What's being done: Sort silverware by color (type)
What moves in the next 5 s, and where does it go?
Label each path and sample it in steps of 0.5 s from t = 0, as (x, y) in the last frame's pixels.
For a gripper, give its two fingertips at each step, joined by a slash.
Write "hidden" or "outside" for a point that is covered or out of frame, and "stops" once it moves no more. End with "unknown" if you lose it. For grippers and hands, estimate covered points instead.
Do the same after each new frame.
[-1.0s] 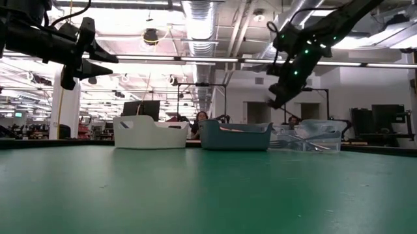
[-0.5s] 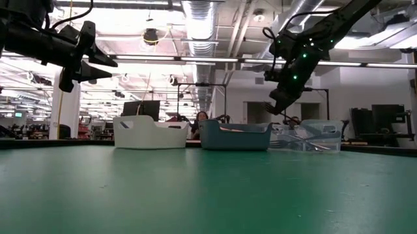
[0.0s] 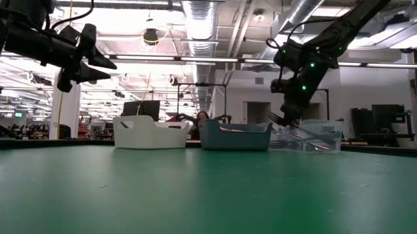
dark metal fork: (291, 125) (294, 129) (296, 135) stops
robot's left gripper: (111, 77)/(116, 69) (110, 78)/(116, 70) (111, 78)/(116, 69) (118, 60)/(121, 49) (116, 34)/(117, 22) (117, 27)/(116, 14) (117, 21)/(115, 8) (117, 11)/outside (114, 15)/(108, 1) (114, 40)/(109, 27) (116, 57)/(112, 45)
robot's right gripper: (284, 127)/(284, 127) (287, 130)/(287, 129) (286, 131)/(288, 127) (270, 102)/(274, 98) (263, 31)/(265, 32) outside outside (310, 1)/(309, 18) outside (341, 10)/(336, 26) (328, 54)/(327, 67)

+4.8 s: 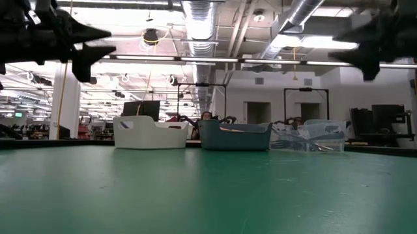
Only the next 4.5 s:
robot's left gripper: (115, 49)/(111, 37) (115, 64)/(111, 53) (112, 58)/(107, 49) stops
robot's right gripper: (331, 41)/(328, 56) (325, 65)/(328, 75) (325, 69)/(328, 76) stops

